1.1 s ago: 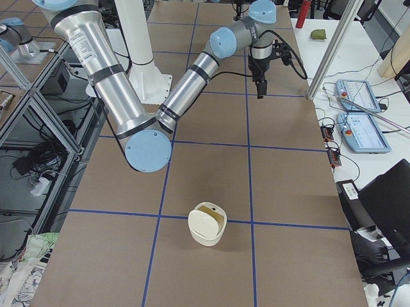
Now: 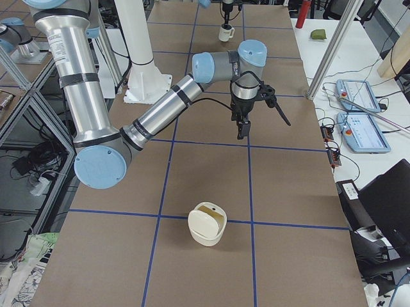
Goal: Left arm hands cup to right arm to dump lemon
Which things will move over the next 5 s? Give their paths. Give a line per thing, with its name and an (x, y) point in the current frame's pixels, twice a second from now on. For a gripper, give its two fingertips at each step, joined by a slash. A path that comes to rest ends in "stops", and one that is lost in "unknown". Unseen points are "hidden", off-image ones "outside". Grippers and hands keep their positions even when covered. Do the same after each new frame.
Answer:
robot's left gripper: (227, 28)/(227, 28) (227, 27)/(227, 29) (229, 21)/(227, 27) (239, 5)/(235, 12) outside stops
robot's right gripper: (234, 122)/(240, 139) (231, 128)/(237, 145) (225, 138)/(232, 156) (223, 157)/(230, 177) (225, 172)/(233, 194) (228, 186)/(235, 208) (231, 195)/(237, 218) (233, 201)/(238, 225) (236, 201)/(240, 225) (231, 195)/(233, 218) (229, 195)/(231, 218)

